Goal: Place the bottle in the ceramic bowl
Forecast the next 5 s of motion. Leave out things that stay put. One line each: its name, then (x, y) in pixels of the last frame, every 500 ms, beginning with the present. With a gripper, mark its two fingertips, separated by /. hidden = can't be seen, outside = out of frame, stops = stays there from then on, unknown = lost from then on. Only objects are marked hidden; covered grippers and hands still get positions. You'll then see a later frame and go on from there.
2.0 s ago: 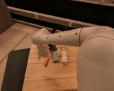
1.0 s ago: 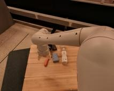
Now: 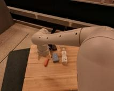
robot's right gripper: (40, 60)/(51, 59) (42, 56)/(53, 55) (50, 47)/(60, 45) (57, 45)/(68, 44) (56, 45)/(67, 44) (54, 46)/(64, 45) (55, 46)/(64, 47) (56, 50)/(66, 51) (60, 52)/(69, 52) (60, 53)/(69, 53) (60, 54)/(69, 55)

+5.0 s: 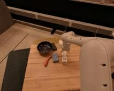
white pump bottle: (64, 57) (64, 57) (64, 57) (64, 57) (64, 57) (64, 56) (63, 56) (62, 52) (61, 48) (60, 46) (54, 44)
robot's right gripper: (60, 54)/(69, 55) (60, 54)/(69, 54) (60, 53)/(69, 53) (60, 53)/(69, 53) (59, 56)/(67, 56) (62, 56)/(65, 56) (62, 56)/(63, 56) (61, 51)/(61, 51) (60, 49)/(61, 49) (59, 47)/(59, 47) (53, 45)/(53, 44)

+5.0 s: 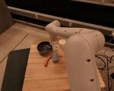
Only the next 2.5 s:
white pump bottle: (54, 44) (48, 44) (45, 44) (45, 44) (45, 45) (45, 45)
robot's right gripper: (53, 45)/(53, 44) (46, 42)/(46, 42) (43, 43)/(43, 43) (42, 45)/(44, 43) (40, 46)/(46, 42) (40, 46)/(46, 42)

